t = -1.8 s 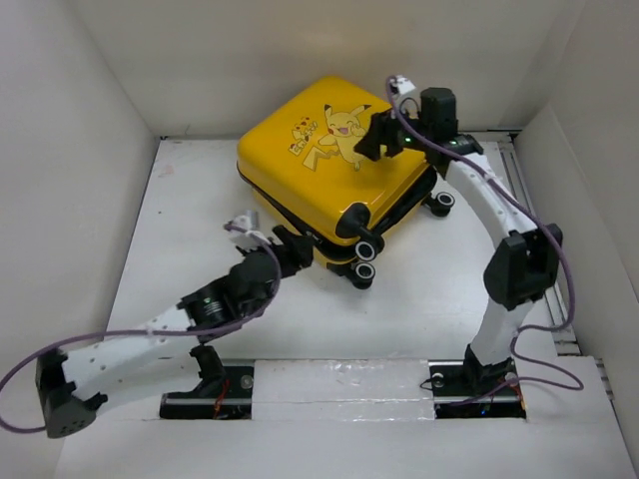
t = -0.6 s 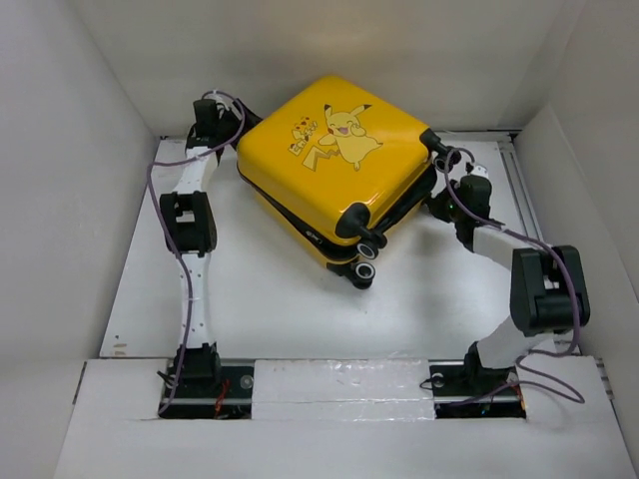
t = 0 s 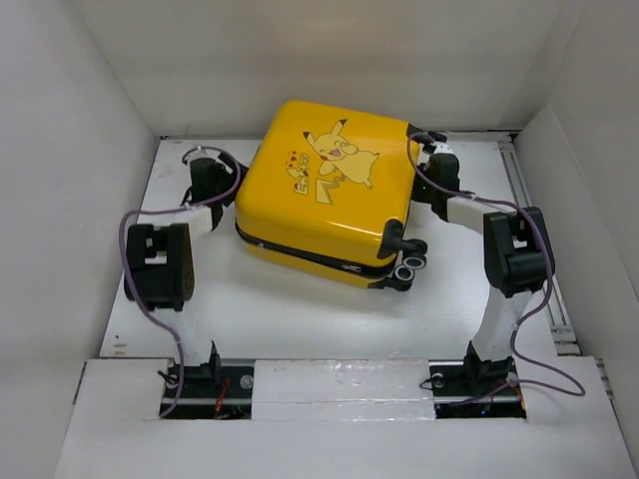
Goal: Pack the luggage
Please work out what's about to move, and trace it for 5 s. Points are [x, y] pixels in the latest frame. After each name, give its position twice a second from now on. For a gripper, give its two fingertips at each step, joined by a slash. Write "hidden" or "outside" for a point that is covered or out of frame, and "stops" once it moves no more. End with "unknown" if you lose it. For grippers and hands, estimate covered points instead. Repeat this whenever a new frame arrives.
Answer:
yellow Pikachu suitcase: [329, 194] [342, 200] [345, 201] [345, 202] [338, 198] [318, 191] [318, 191] [318, 191] [318, 191] [313, 190] [310, 190]
robot's left gripper: [242, 188]/[257, 172] [257, 252]/[276, 238] [255, 237]/[278, 223] [235, 134]/[255, 114] [227, 182]/[241, 162] [195, 180]/[208, 159] [368, 226]/[390, 234] [342, 306]/[354, 310] [325, 279]/[338, 279] [313, 274]/[326, 272] [310, 278]/[323, 276]
robot's right gripper: [407, 189]/[407, 189] [374, 138]/[379, 138] [379, 100]/[397, 94] [461, 212]/[461, 212] [422, 234]/[422, 234] [404, 185]/[404, 185] [422, 224]/[422, 224] [402, 258]/[409, 256] [385, 258]/[398, 251] [363, 272]/[371, 261] [378, 265]/[386, 260]

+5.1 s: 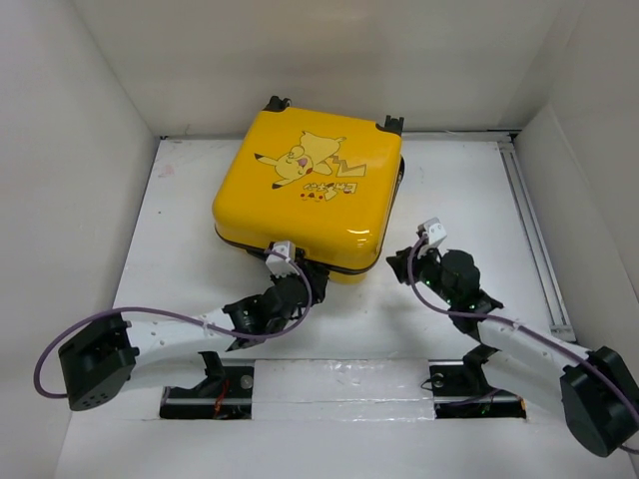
yellow Pikachu suitcase: [310, 190] [310, 190] [310, 190] [310, 190] [313, 186] [313, 185] [313, 185] [326, 188] [342, 193] [345, 197] [345, 198]
robot's left gripper: [311, 279]/[324, 277] [314, 279]/[327, 279] [316, 279]/[328, 278] [323, 276]/[335, 276] [337, 275]/[349, 276] [285, 250]/[306, 247] [180, 151]/[195, 131] [214, 194]/[223, 176] [261, 198]/[273, 186] [259, 213]/[274, 203] [255, 219]/[269, 210]
robot's right gripper: [386, 257]/[395, 252] [373, 259]/[381, 251] [375, 250]/[375, 250] [372, 265]/[372, 265] [348, 281]/[348, 281] [344, 273]/[344, 273] [350, 274]/[350, 274] [338, 276]/[338, 276] [294, 275]/[294, 275] [281, 296]/[298, 274] [447, 178]/[447, 178]

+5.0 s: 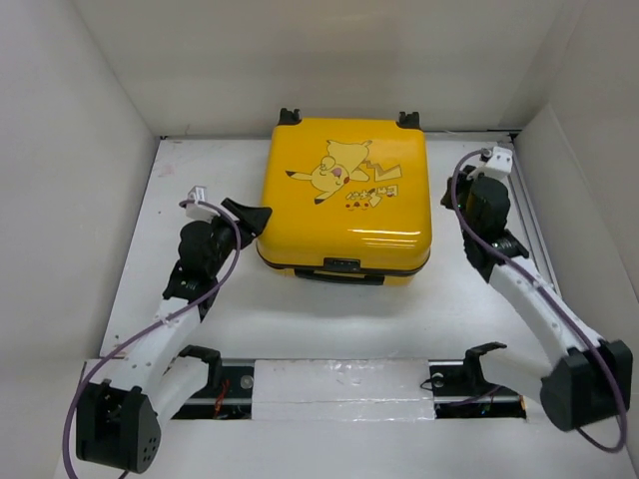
yellow Pikachu suitcase: [345, 198] [344, 198] [327, 191] [330, 184] [340, 180] stops
robot's left gripper: [255, 219]/[269, 210] [241, 237]/[252, 226] [253, 251]/[261, 245] [273, 272]/[284, 268] [306, 244]/[318, 241] [260, 209]/[283, 194] [222, 176]/[233, 151] [235, 172]/[242, 146] [240, 164]/[240, 147] [238, 160]/[239, 144] [235, 145]/[237, 128]
robot's right gripper: [447, 178]/[447, 178] [428, 195]/[428, 195] [394, 155]/[394, 155] [372, 120]/[384, 118] [384, 198]/[384, 198] [379, 257]/[386, 254] [368, 266]/[375, 260] [371, 264]/[379, 259] [371, 267]/[377, 263] [374, 268]/[382, 264] [370, 261]/[380, 255]

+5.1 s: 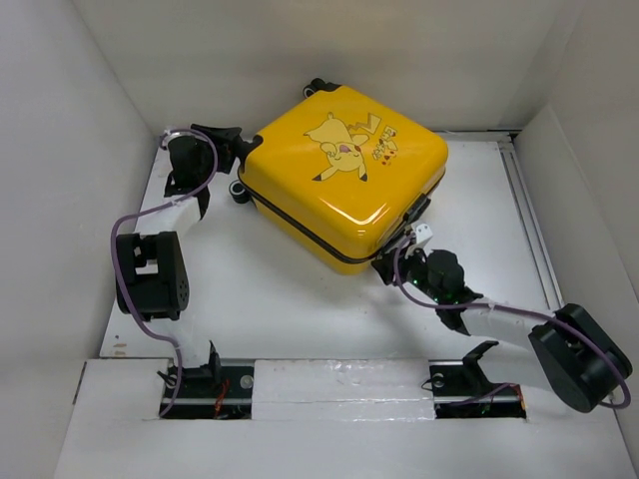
yellow Pikachu suitcase: [340, 177] [340, 177] [338, 177] [334, 177] [333, 177] [331, 184] [325, 185] [322, 171] [318, 181] [318, 191] [325, 194]
robot's left gripper: [235, 146]/[238, 129] [235, 153]/[238, 136] [232, 155]/[235, 138] [228, 154]/[232, 137] [225, 155]/[230, 137] [227, 174]/[229, 157] [210, 176]/[213, 159] [214, 170]/[219, 153] [208, 187]/[212, 169] [203, 184]/[206, 167] [213, 190]/[217, 173]
robot's right gripper: [371, 260]/[381, 255] [371, 259]/[380, 254] [365, 261]/[374, 254] [355, 259]/[361, 254] [354, 256]/[354, 256] [370, 268]/[370, 268] [354, 275]/[354, 275] [399, 224]/[399, 224] [378, 250]/[378, 250] [375, 271]/[375, 271] [376, 287]/[384, 282]

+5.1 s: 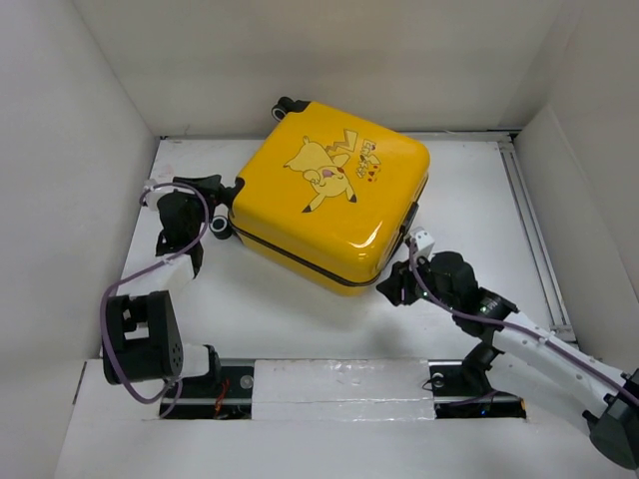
yellow Pikachu suitcase: [326, 195] [326, 193] [326, 193] [325, 182] [325, 172] [333, 171] [339, 173] [354, 174] [371, 163] [384, 167] [379, 170]
robot's left gripper: [215, 194]/[218, 176] [215, 186]/[219, 169] [216, 185]/[219, 168] [206, 180]/[210, 163] [237, 199]/[242, 184] [235, 199]/[240, 184] [245, 198]/[251, 184] [258, 207]/[268, 193] [314, 207]/[326, 196] [322, 220]/[332, 214] [309, 217]/[319, 211]
robot's right gripper: [376, 286]/[386, 280] [367, 278]/[375, 272] [364, 282]/[364, 282] [337, 299]/[337, 299] [405, 233]/[405, 233] [395, 253]/[395, 253] [376, 252]/[376, 252] [368, 239]/[368, 239] [338, 278]/[338, 278] [377, 243]/[377, 243] [418, 228]/[431, 228]

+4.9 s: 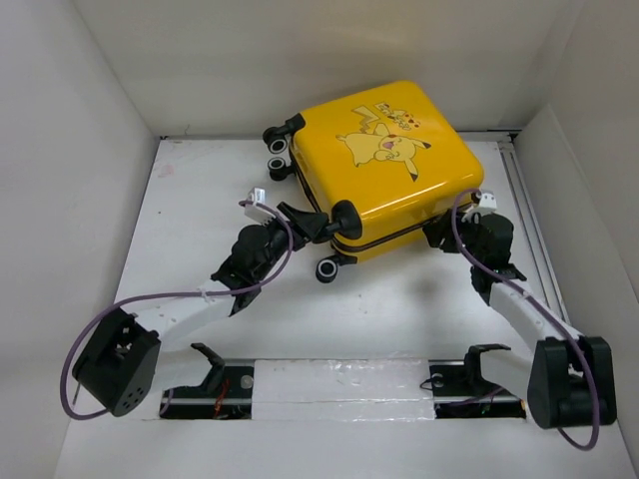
robot's left gripper: [314, 219]/[324, 213] [305, 217]/[316, 211] [305, 220]/[315, 214] [305, 221]/[316, 215] [309, 214]/[319, 207] [323, 219]/[331, 212] [321, 216]/[341, 204] [234, 153]/[246, 127] [258, 150]/[266, 124] [271, 151]/[277, 128] [278, 139]/[281, 126]
robot's right gripper: [423, 227]/[437, 228] [413, 227]/[427, 227] [417, 225]/[425, 224] [417, 225]/[417, 225] [369, 250]/[369, 250] [339, 257]/[339, 257] [335, 251]/[335, 251] [343, 257]/[343, 257] [338, 257]/[338, 257] stops

